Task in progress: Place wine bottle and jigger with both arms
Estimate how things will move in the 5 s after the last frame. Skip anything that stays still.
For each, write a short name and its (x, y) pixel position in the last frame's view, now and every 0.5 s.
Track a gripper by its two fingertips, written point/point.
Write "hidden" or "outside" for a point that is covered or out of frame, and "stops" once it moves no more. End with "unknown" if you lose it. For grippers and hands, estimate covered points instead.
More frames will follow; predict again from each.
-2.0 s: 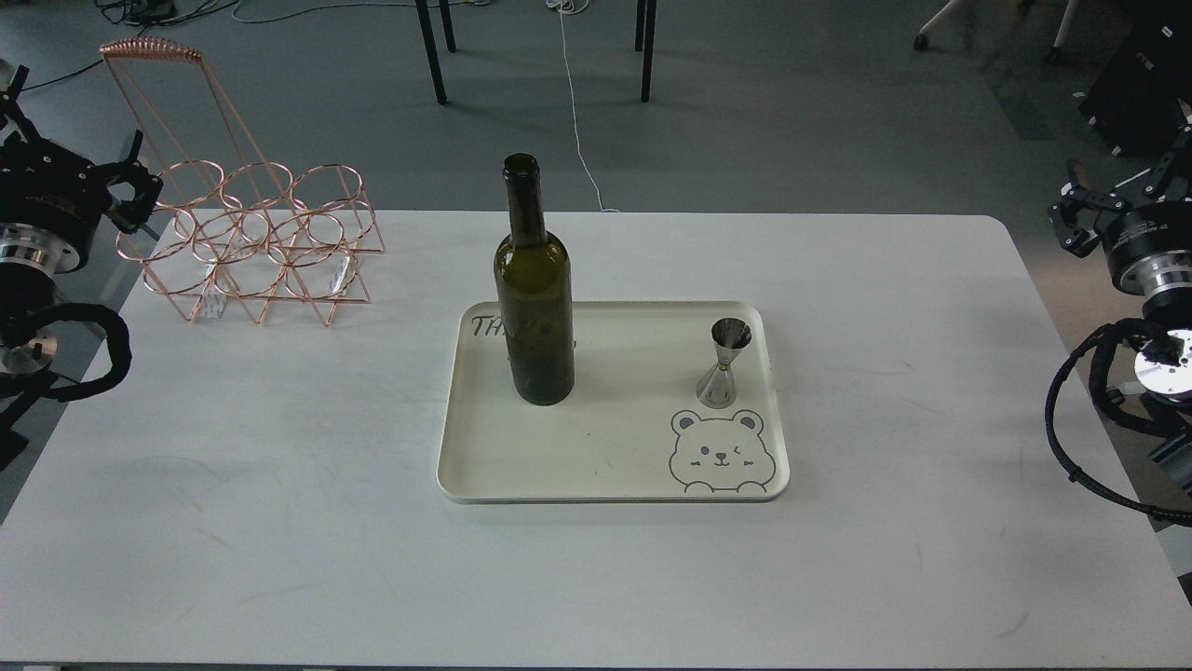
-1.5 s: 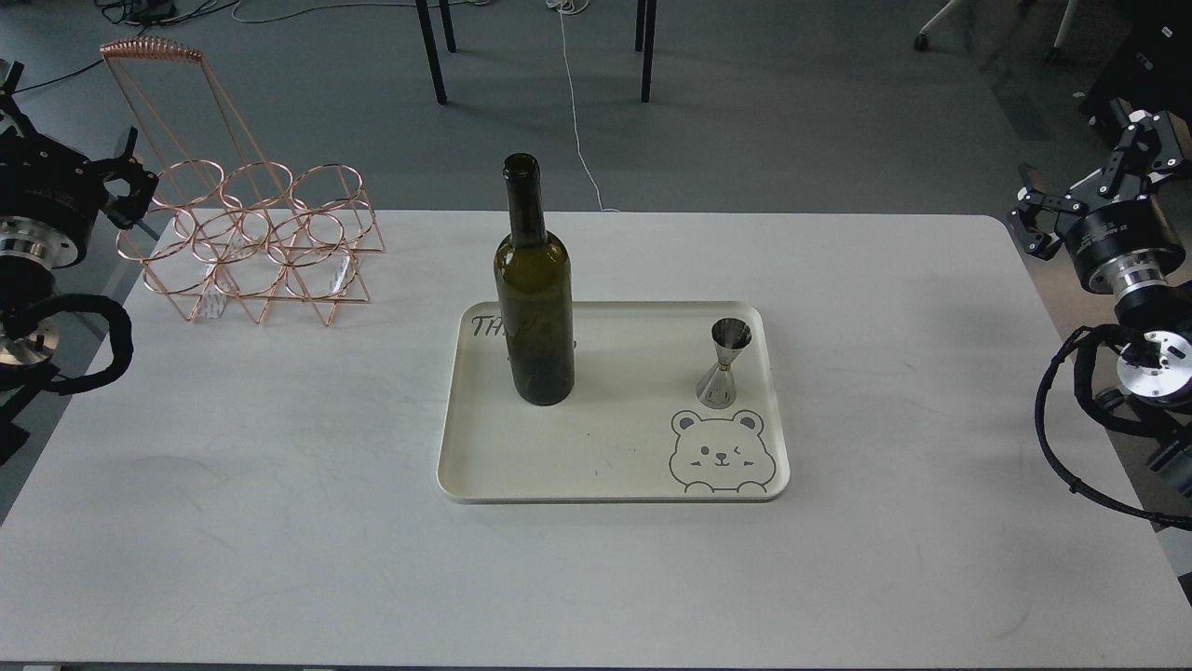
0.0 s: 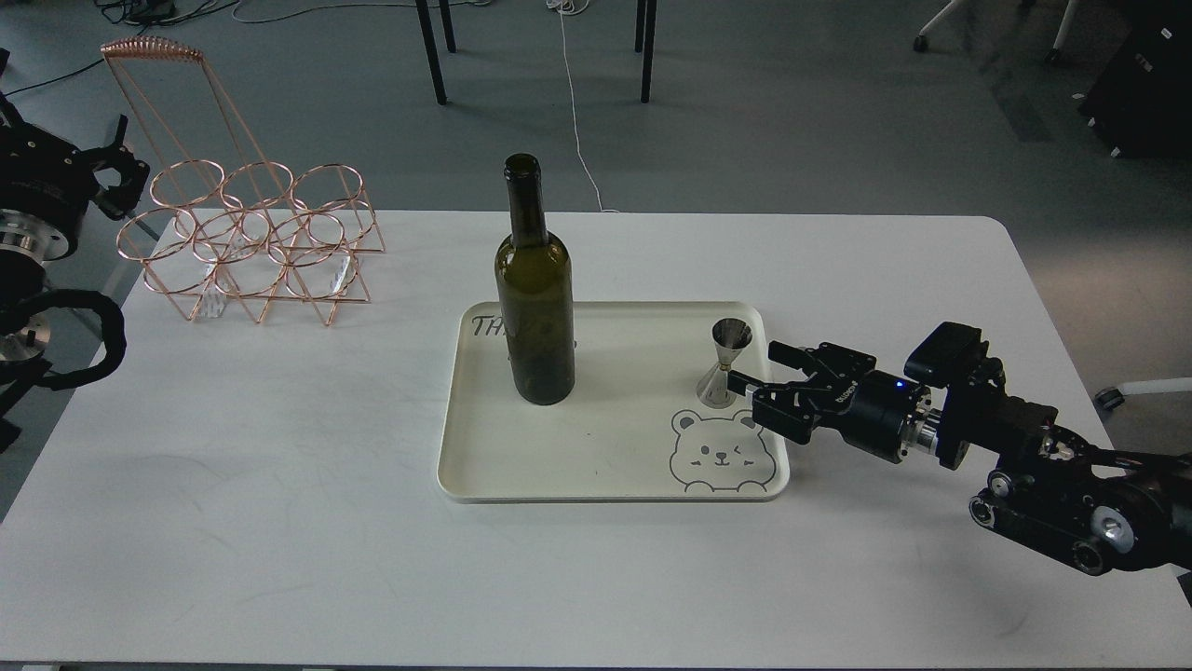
steel jigger: (724, 362) (725, 363) (735, 359) (794, 320) (921, 339) (946, 359) (936, 368) stops
robot's left gripper: (6, 60)/(115, 116) outside/(94, 112) outside/(91, 111) outside/(68, 101) outside/(72, 98) outside/(78, 92) outside/(66, 89) outside/(48, 73) outside/(163, 67) (369, 162)/(323, 161) (528, 243)/(474, 195)
robot's right gripper: (735, 377)/(770, 353) (697, 353)/(715, 340) (702, 348)/(703, 348) (765, 271)/(766, 270) (922, 291)/(924, 291) (921, 322)/(932, 320) (900, 340)/(937, 331) (964, 344)/(1013, 331) (1057, 121)/(1102, 143) outside/(1040, 70) outside/(1121, 78)

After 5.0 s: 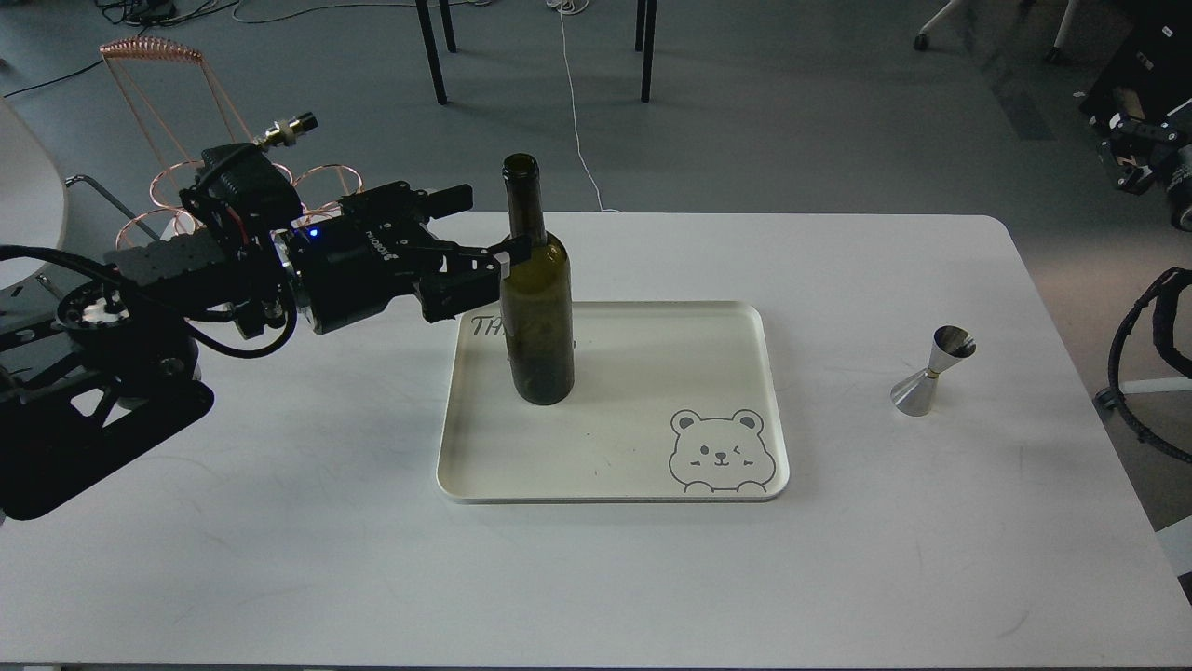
dark green wine bottle: (534, 295) (534, 295) (534, 295) (534, 274) (363, 137) (246, 89) (274, 116) (275, 121) (268, 127) (272, 130) (281, 191)
robot's left gripper: (528, 242)/(475, 195) (553, 230)/(499, 185) (560, 208)/(532, 188) (545, 174)/(538, 169) (368, 13)/(361, 8) outside outside (257, 26)/(250, 23) (254, 10)/(247, 7) (258, 16)/(251, 13) (273, 104)/(261, 100)

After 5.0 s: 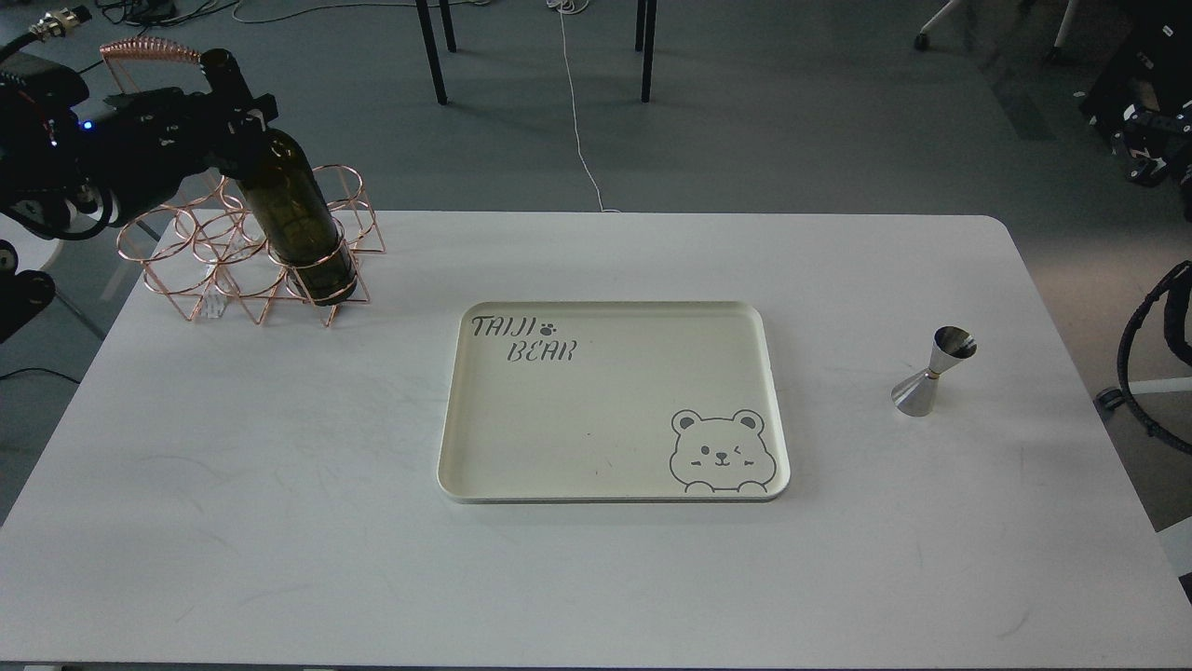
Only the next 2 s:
robot's left gripper: (274, 105)/(261, 101) (299, 121)/(243, 104) outside/(160, 18) outside/(17, 6) outside/(59, 92)
robot's right gripper: outside/(1143, 74) outside/(1145, 72) outside/(1145, 73) outside/(1179, 73) outside

